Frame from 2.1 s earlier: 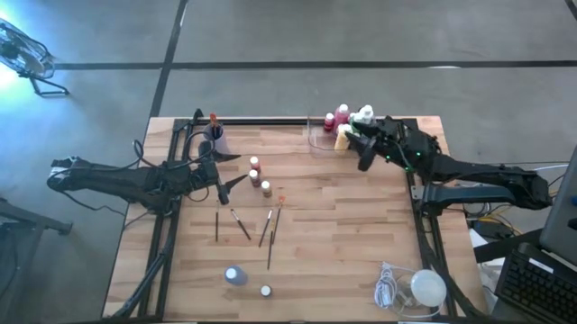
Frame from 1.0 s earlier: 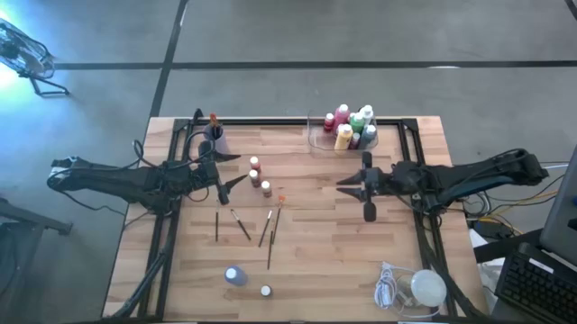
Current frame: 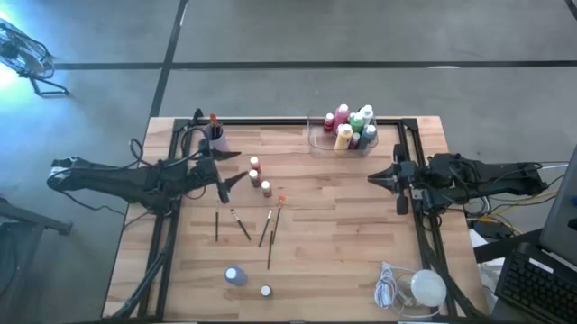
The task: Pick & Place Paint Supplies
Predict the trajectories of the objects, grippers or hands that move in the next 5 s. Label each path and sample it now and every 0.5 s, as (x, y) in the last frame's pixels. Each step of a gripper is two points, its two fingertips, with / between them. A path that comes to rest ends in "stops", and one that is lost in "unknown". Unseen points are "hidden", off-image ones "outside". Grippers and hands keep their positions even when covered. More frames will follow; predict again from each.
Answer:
robot's left gripper: (240, 152)/(247, 170) (219, 159)/(227, 175) (203, 168)/(217, 176) (208, 180)/(221, 186) (212, 187)/(226, 192) (213, 195)/(228, 197) (214, 199)/(225, 201) (213, 202)/(224, 203) (213, 202)/(221, 203) stops

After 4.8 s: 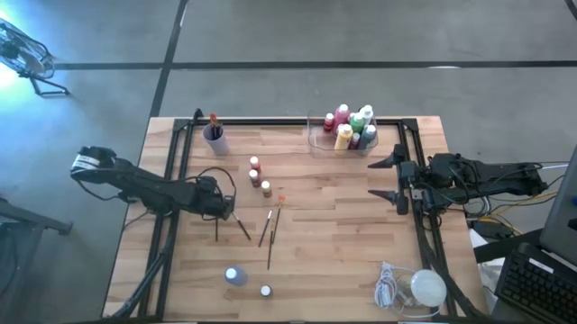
thin black paintbrush: (216, 222) (210, 222) (206, 221) (210, 203) (211, 176) (224, 151) (239, 134) (228, 128) (217, 122) stops
robot's left gripper: (215, 202)/(219, 202) (217, 201)/(218, 201) (219, 200)/(220, 200) (227, 189)/(227, 189) (216, 144)/(216, 144) (226, 140)/(227, 140) (237, 117)/(237, 117) (216, 101)/(216, 101) (211, 110)/(211, 110) (212, 110)/(212, 110) (219, 114)/(219, 114)

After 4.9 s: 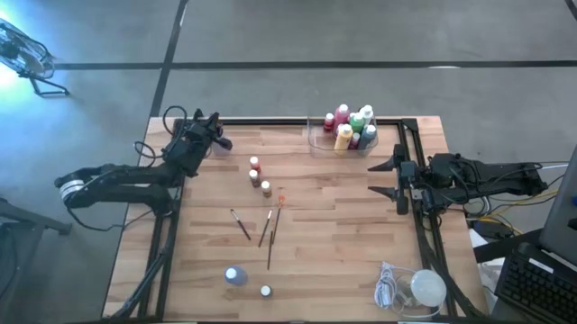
robot's left gripper: (218, 113)/(218, 113) (221, 117)/(221, 117) (224, 121)/(224, 121) (221, 119)/(227, 122) (222, 115)/(228, 119) (243, 130)/(247, 136) (251, 165)/(253, 172) (229, 184)/(233, 189) (226, 198)/(230, 203) stops

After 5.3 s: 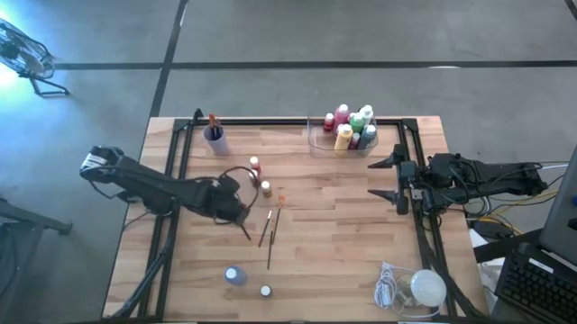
robot's left gripper: (232, 196)/(236, 200) (237, 211)/(242, 212) (232, 204)/(243, 203) (229, 207)/(239, 205) (229, 208)/(239, 206) (230, 210)/(239, 208) (230, 211)/(237, 209) (229, 210)/(234, 210) (230, 210)/(232, 210) (233, 209)/(233, 209) (242, 204)/(242, 205)

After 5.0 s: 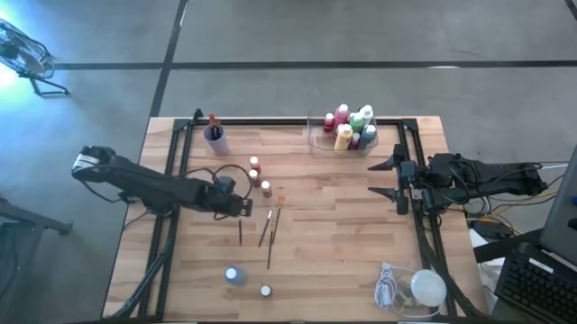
black paintbrush with silver ferrule: (240, 227) (237, 206) (217, 162) (223, 147) (228, 131) (209, 114) (208, 112) (211, 120) (214, 125) (215, 128) hidden
robot's left gripper: (242, 204)/(242, 205) (241, 182)/(241, 182) (219, 149)/(219, 149) (190, 127)/(190, 127) (227, 122)/(227, 122) (205, 101)/(205, 101) (205, 101)/(205, 101) (207, 110)/(207, 110) (214, 117)/(214, 117) (217, 123)/(217, 123) (216, 123)/(219, 124)

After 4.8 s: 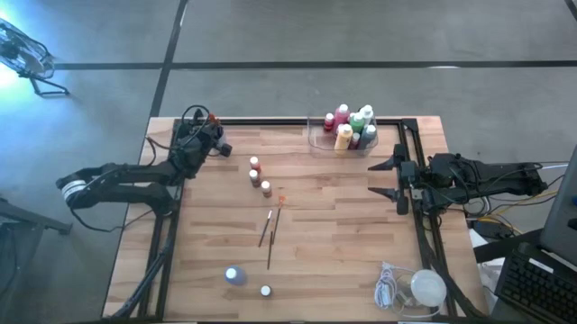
robot's left gripper: (217, 123)/(218, 124) (215, 120)/(220, 122) (236, 121)/(240, 125) (257, 153)/(258, 159) (268, 193)/(267, 200) (273, 208)/(273, 214) (268, 213)/(271, 218) (273, 208)/(278, 214) (269, 202)/(275, 208) stops

